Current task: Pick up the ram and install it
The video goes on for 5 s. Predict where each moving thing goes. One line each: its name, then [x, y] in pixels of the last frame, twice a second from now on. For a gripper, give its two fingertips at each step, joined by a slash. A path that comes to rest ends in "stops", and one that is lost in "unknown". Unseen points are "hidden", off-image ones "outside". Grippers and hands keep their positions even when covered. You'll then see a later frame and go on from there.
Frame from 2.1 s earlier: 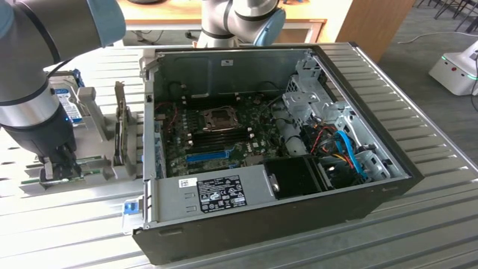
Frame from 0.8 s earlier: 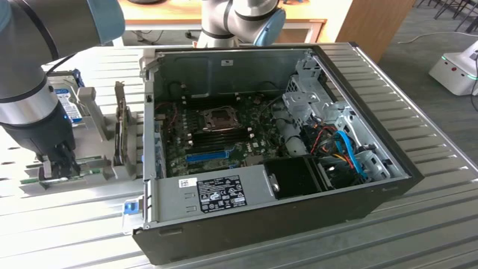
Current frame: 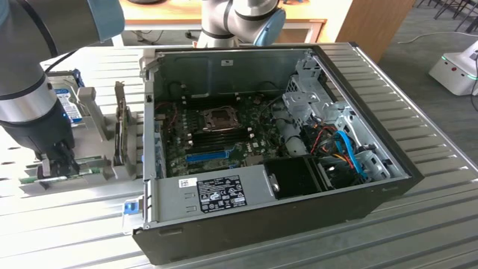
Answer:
green RAM stick: [60, 176] [59, 175] [59, 174] [58, 172] [57, 171] [56, 169] [54, 167] [52, 165] [49, 162] [47, 158] [44, 155]
black robot gripper: [69, 174]/[70, 172] [69, 173]/[70, 171] [68, 172]/[69, 169] [68, 171]/[68, 168] [67, 169]/[67, 167] [65, 168]/[66, 165] [64, 165]/[65, 163] [62, 163]/[63, 160] [60, 159]/[61, 157] [58, 156]/[59, 154] [56, 152]/[56, 150]

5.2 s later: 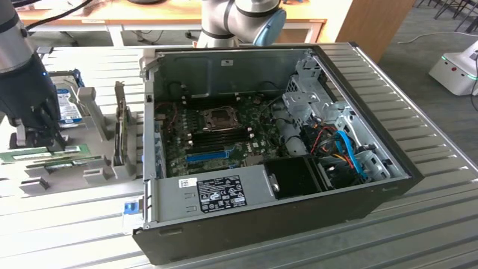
green RAM stick: [43, 153] [40, 149] [37, 144] [34, 139] [30, 134] [27, 130] [23, 126] [20, 121] [17, 117] [14, 113] [11, 109]
black robot gripper: [55, 151]/[55, 149] [52, 147]/[52, 144] [49, 142]/[49, 140] [45, 137]/[46, 135] [43, 132]/[43, 130] [39, 128]/[40, 125] [36, 123]/[36, 121] [32, 118]/[33, 116] [29, 114]/[30, 112] [26, 110]/[27, 108] [23, 106]/[24, 104]

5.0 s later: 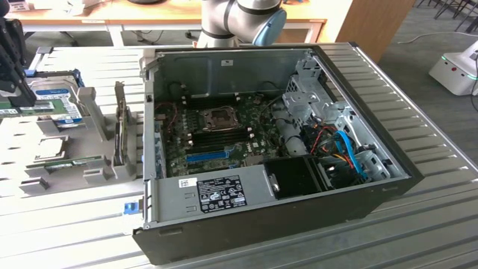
green RAM stick: [11, 109] [9, 106] [8, 103] [6, 100] [6, 100] [9, 100] [13, 100] [21, 99] [30, 98] [39, 98] [49, 97]
black robot gripper: [23, 106]/[24, 104] [21, 103]/[22, 101] [19, 100]/[20, 98] [16, 97]/[18, 95] [16, 97]/[18, 95] [19, 97]/[21, 95] [25, 96]/[26, 94] [33, 96]/[34, 94] [43, 95]/[44, 93] [54, 95]/[55, 92] [65, 94]/[66, 92]

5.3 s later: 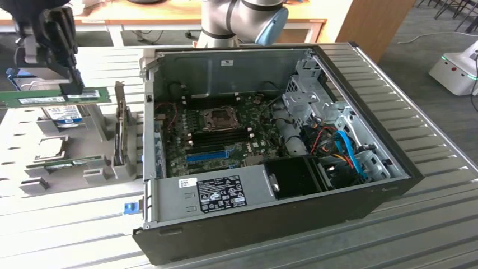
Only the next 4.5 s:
green RAM stick: [55, 97] [66, 96] [77, 96] [91, 95] [105, 94] [118, 93] [130, 92] [142, 92] [153, 91] [165, 90]
black robot gripper: [72, 93]/[72, 91] [83, 93]/[84, 91] [96, 92]/[96, 90] [109, 91]/[110, 89] [122, 90]/[123, 88] [135, 90]/[136, 87] [147, 89]/[148, 87] [159, 88]/[159, 86] [170, 87]/[171, 85] [182, 87]/[182, 84]

